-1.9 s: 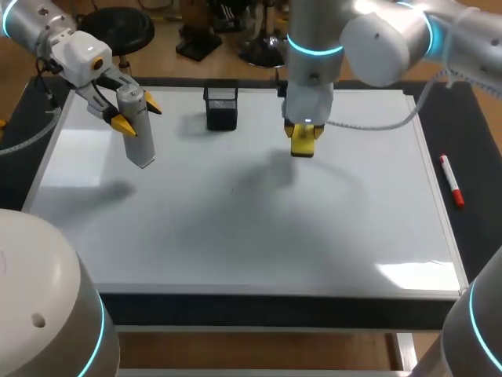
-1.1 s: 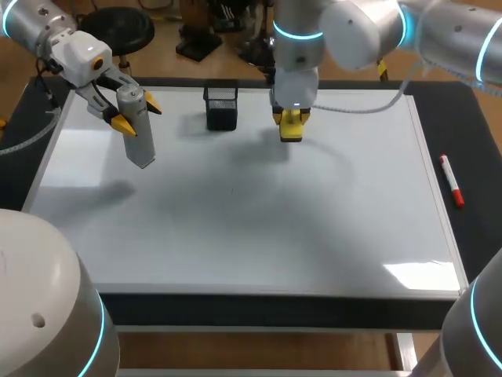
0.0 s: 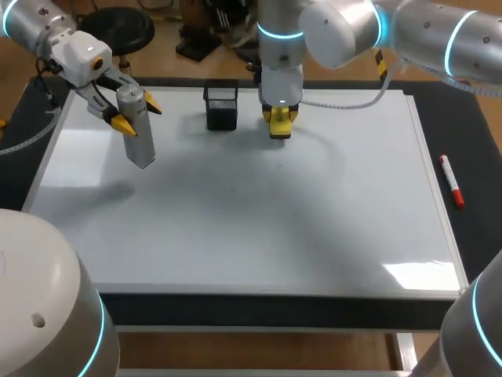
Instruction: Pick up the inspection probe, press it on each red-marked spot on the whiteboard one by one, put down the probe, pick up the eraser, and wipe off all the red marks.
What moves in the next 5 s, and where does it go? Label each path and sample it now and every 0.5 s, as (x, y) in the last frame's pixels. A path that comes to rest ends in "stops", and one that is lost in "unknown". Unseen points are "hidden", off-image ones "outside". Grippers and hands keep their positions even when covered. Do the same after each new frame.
gray inspection probe: (136, 126) (136, 126) (136, 126) (136, 126) (136, 126) (136, 126) (136, 126) (136, 126) (136, 126) (136, 126) (136, 114)
robot's left gripper: (145, 118) (145, 118) (145, 118) (145, 118) (145, 118) (145, 118) (145, 118) (145, 118) (145, 118) (145, 118) (148, 106)
robot's right gripper: (280, 118) (279, 119) (278, 119) (280, 119) (296, 109) (302, 91) (298, 68) (304, 53) (308, 50) stops

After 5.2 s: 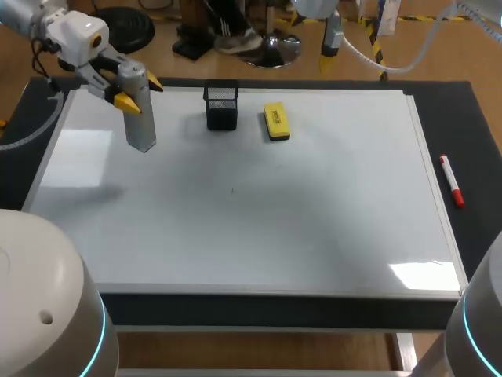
gray inspection probe: (136, 106) (158, 86) (178, 65) (195, 47) (205, 45) (210, 49) (215, 53) (216, 57) (216, 61) (218, 70) (218, 79)
robot's left gripper: (148, 96) (170, 70) (191, 51) (208, 28) (216, 29) (222, 33) (226, 35) (225, 39) (225, 43) (228, 51) (228, 61)

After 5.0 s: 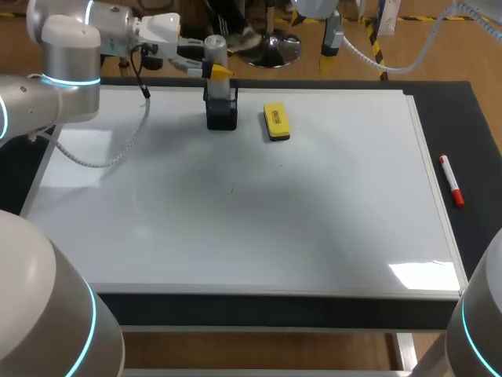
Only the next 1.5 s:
gray inspection probe: (218, 79) (220, 85) (221, 89) (221, 90)
robot's left gripper: (228, 61) (229, 67) (231, 73) (229, 72)

